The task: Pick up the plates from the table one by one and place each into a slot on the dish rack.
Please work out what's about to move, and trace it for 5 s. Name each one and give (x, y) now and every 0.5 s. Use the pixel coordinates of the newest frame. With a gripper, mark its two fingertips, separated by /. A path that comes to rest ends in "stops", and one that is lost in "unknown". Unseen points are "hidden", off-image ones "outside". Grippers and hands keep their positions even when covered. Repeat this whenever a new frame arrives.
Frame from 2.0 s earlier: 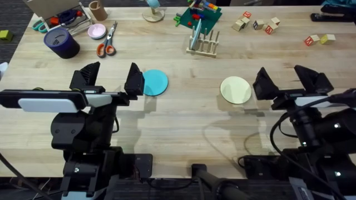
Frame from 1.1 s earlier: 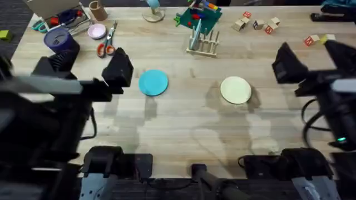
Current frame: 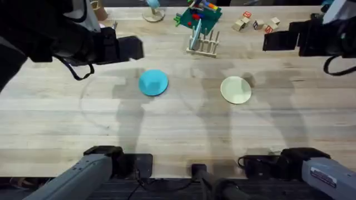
robot's left gripper: (106, 59)/(134, 55) (122, 55)/(122, 55) (133, 66)/(133, 66) (141, 72)/(141, 72) (144, 77)/(145, 77) (146, 81)/(146, 81) stops
robot's right gripper: (269, 45)/(302, 44) (269, 45)/(302, 44) (269, 45)/(302, 44) (269, 45)/(302, 44) (269, 45)/(302, 44) (269, 45)/(302, 44) (269, 45)/(302, 44) (247, 40)/(273, 43) (196, 47)/(218, 48) (165, 61)/(186, 63) (152, 70)/(171, 75)

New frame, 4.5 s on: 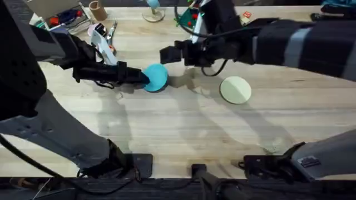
turquoise plate: (155, 78) (154, 78) (154, 78) (152, 77) (161, 76) (180, 69) (196, 43) (206, 23) (210, 20) (213, 18) (207, 24)
robot's left gripper: (147, 79)/(147, 79) (147, 79)/(147, 79) (147, 79)/(147, 79) (147, 78)/(147, 78) (147, 81)/(147, 81) (133, 65)/(133, 65) (131, 50)/(131, 50) (115, 38)/(147, 50) stops
robot's right gripper: (165, 61)/(186, 63) (152, 70)/(171, 75) (153, 71)/(166, 75) (161, 73)/(161, 73) (164, 76)/(164, 76) (188, 63)/(188, 63) (206, 30)/(206, 30) (218, 8)/(218, 8) (228, 0)/(228, 0) (224, 4)/(224, 4) (215, 13)/(215, 13)

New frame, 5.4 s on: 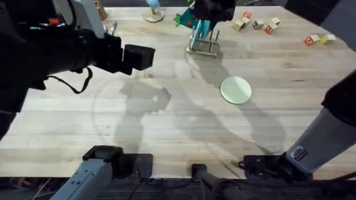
turquoise plate: (204, 28) (203, 34) (202, 38) stops
robot's left gripper: (115, 39)/(146, 49) (114, 39)/(146, 49) (113, 39)/(145, 49) (113, 39)/(145, 49) (114, 44)/(145, 52) (120, 51)/(151, 55) (127, 52)/(158, 55) (143, 52)/(173, 54) (208, 64)/(208, 64) (230, 64)/(230, 64) (229, 76)/(229, 76)
robot's right gripper: (213, 17)/(213, 17) (211, 25)/(211, 25) (208, 24)/(214, 25) (208, 19)/(222, 20) outside (275, 14)/(321, 15) (280, 40)/(319, 44) (285, 56)/(320, 62) stops

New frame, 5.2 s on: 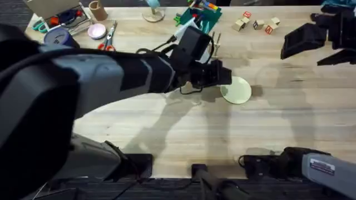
robot's left gripper: (229, 81)/(229, 81) (231, 84)/(231, 84) (229, 87)/(229, 87) (229, 90)/(229, 90) stops
robot's right gripper: (286, 56)/(320, 62) (285, 56)/(319, 61) (284, 56)/(317, 61) (284, 56)/(317, 61) (284, 56)/(317, 61) (283, 63)/(307, 74) (273, 71)/(286, 83) (265, 75)/(276, 87) (251, 78)/(259, 88) (237, 83)/(247, 88) (239, 86)/(246, 89)

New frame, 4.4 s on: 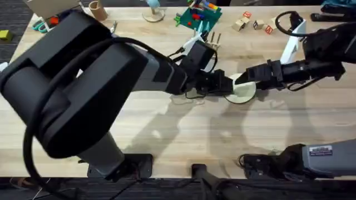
cream plate: (240, 88) (240, 88) (239, 88) (239, 88) (250, 76) (253, 55) (246, 39) (236, 30) (228, 26) (221, 23) (218, 24)
robot's left gripper: (230, 90)/(230, 90) (230, 90)/(230, 90) (230, 90)/(230, 90) (230, 90)/(230, 90) (214, 86)/(214, 86) (181, 80)/(181, 80) (151, 65)/(174, 74) (145, 62)/(177, 75) stops
robot's right gripper: (237, 82)/(246, 88) (238, 85)/(247, 89) (245, 89)/(245, 89) (245, 88)/(245, 88) (251, 81)/(251, 81) (263, 51)/(263, 51) (252, 37)/(252, 37) (244, 30)/(244, 30) (237, 21)/(237, 21) (231, 16)/(231, 16) (225, 19)/(225, 19)

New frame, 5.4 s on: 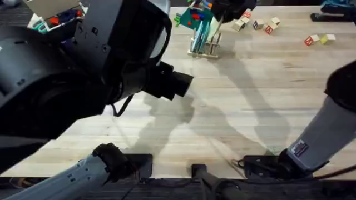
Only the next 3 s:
cream plate: (215, 27) (212, 35) (210, 38) stops
robot's right gripper: (222, 19)/(222, 19) (218, 30)/(218, 30) (216, 35)/(217, 35) (214, 36)/(222, 37) (218, 9)/(251, 12) (234, 24)/(271, 19) (242, 49)/(278, 42)

